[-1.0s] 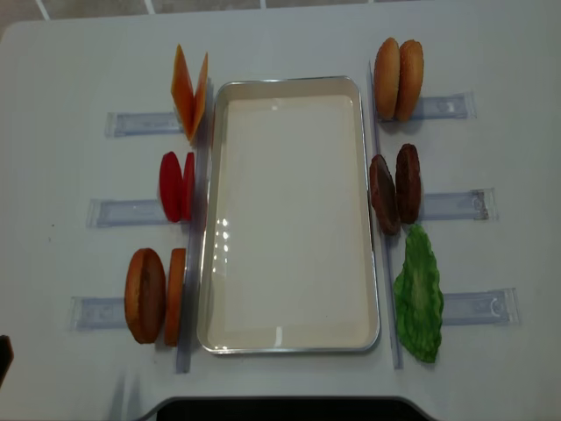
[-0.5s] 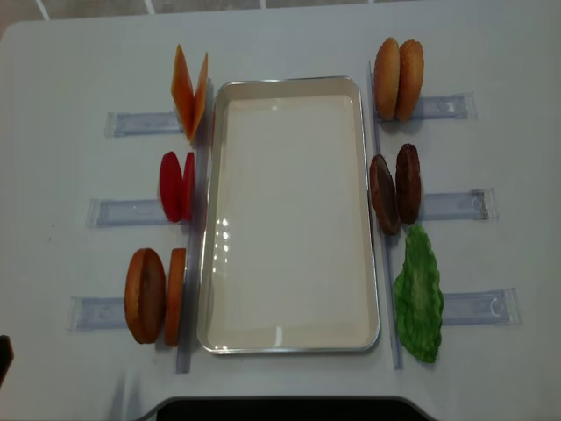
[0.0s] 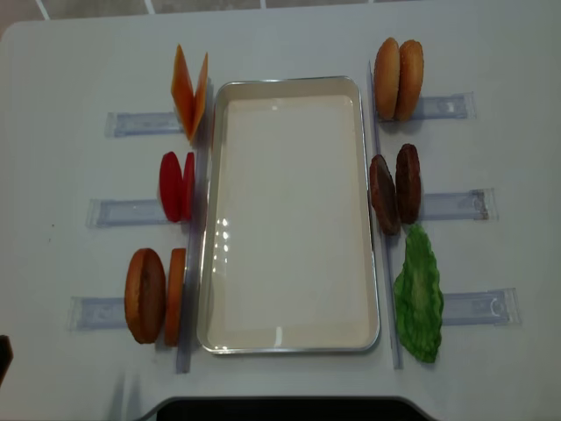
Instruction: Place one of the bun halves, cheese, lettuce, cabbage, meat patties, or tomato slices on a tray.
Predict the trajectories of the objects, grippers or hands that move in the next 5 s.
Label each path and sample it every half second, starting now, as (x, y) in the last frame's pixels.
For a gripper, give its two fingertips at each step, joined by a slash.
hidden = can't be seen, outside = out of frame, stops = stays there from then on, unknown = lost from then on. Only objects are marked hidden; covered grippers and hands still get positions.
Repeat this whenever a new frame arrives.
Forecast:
flat bun half: (175, 296) (175, 296) (175, 296) (175, 296) (175, 296) (175, 296) (175, 296) (199, 262) (244, 196) (286, 193) (293, 200)
black robot gripper: outside (25, 370)/(2, 380) (75, 232)/(41, 243) (144, 250)/(109, 258) (167, 258)/(132, 268) (186, 259)/(150, 270) (192, 279)/(156, 288) (204, 254)/(183, 258) (242, 191)/(222, 193) (282, 188)/(263, 191) (289, 195)/(271, 197)

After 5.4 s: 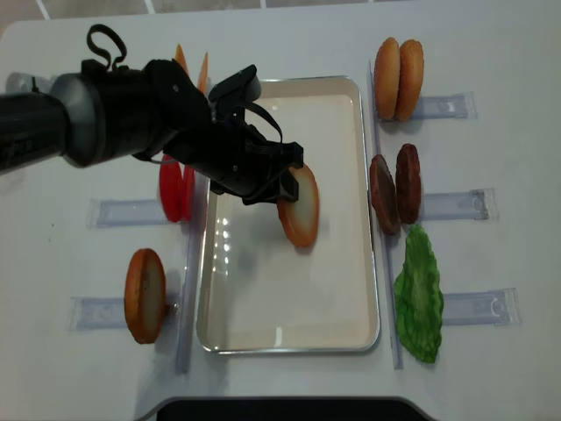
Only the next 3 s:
flat bun half: (298, 204) (291, 215) (282, 226) stops
black robot gripper: (295, 200)/(277, 202) (281, 200)/(255, 205) (228, 152)/(190, 153) (169, 125)/(128, 123) (50, 139)/(9, 144) (53, 286)/(23, 303) (55, 362)/(31, 386)

